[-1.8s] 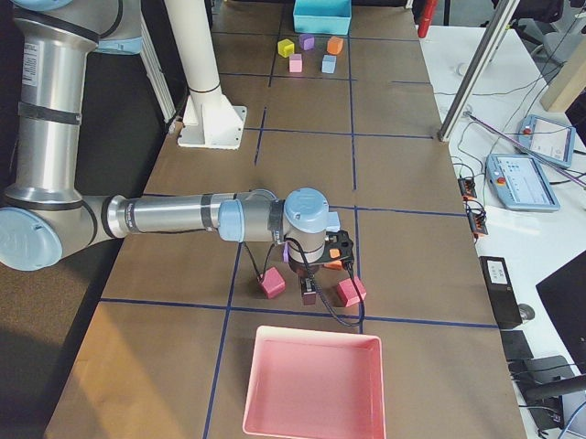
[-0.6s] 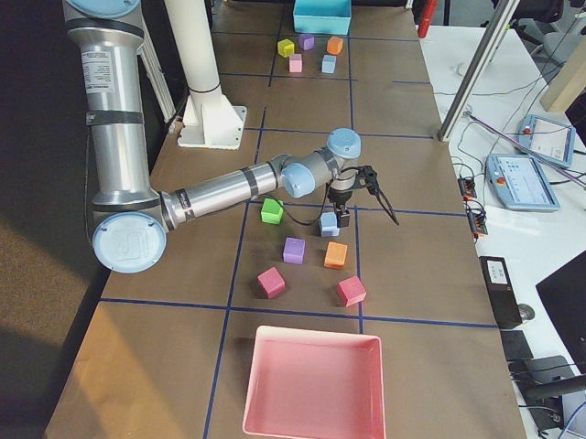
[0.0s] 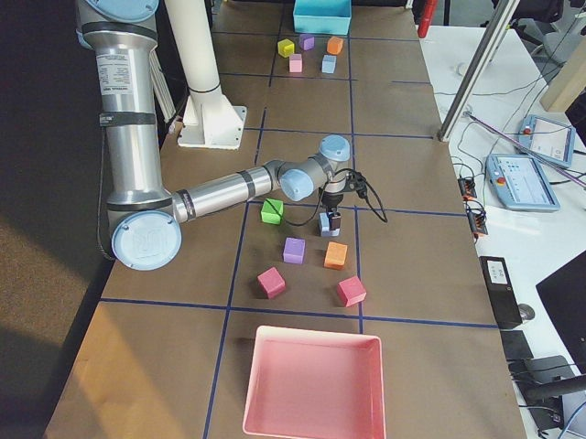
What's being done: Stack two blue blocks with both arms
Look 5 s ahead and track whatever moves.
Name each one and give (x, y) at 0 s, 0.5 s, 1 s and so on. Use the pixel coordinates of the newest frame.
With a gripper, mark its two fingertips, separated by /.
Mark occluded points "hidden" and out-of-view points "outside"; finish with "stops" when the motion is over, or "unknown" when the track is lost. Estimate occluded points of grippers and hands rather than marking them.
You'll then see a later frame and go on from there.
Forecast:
light blue block: (330, 224) (330, 224) (330, 225) (331, 218) (336, 187) (337, 160) (334, 134) (330, 125) stops
robot's right gripper: (326, 209)/(333, 229) (322, 212)/(329, 233) (324, 213)/(330, 233) (324, 217)/(330, 236) (331, 200)/(334, 212) (339, 142)/(338, 151) (334, 123)/(333, 132) (329, 119)/(327, 130) (339, 107)/(338, 122) (365, 125)/(368, 143) (353, 198)/(366, 222)

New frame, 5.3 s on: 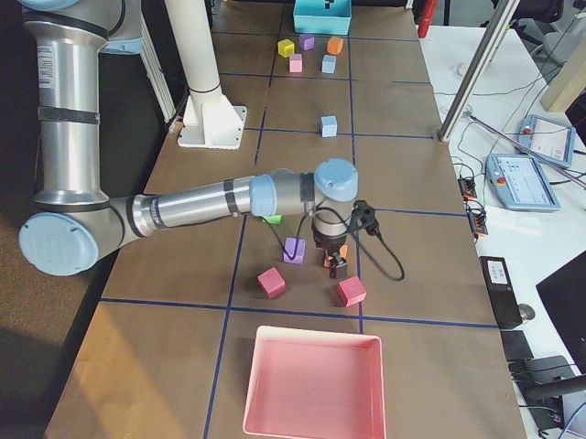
light blue block: (329, 64) (329, 64) (329, 64) (329, 64) (329, 65) (333, 66) (336, 79) (335, 105) (331, 110) stops
robot's left gripper: (331, 4)/(327, 9) (328, 28)/(324, 35) (332, 44)/(329, 52) (329, 55)/(325, 64) (328, 64)/(325, 72) (331, 67)/(328, 73) (337, 76)/(336, 83) (331, 104)/(333, 112) (326, 114)/(328, 122) (326, 114)/(327, 123) (330, 102)/(332, 115)
robot's right gripper: (321, 246)/(334, 274) (290, 273)/(299, 305) stops

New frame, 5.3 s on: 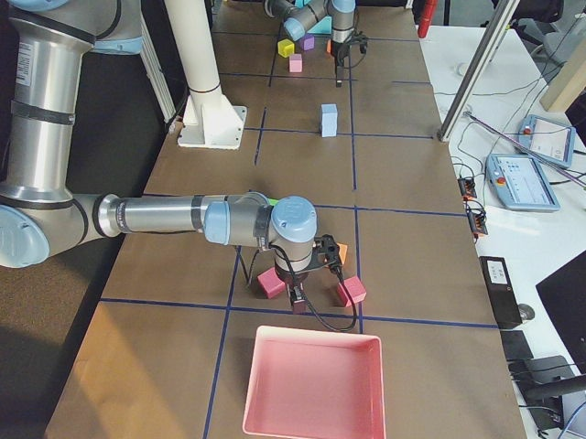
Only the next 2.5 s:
robot's left gripper: (337, 78)/(338, 90) (350, 28)/(346, 39) outside/(339, 6) outside/(324, 2) outside/(317, 4) outside/(315, 4)

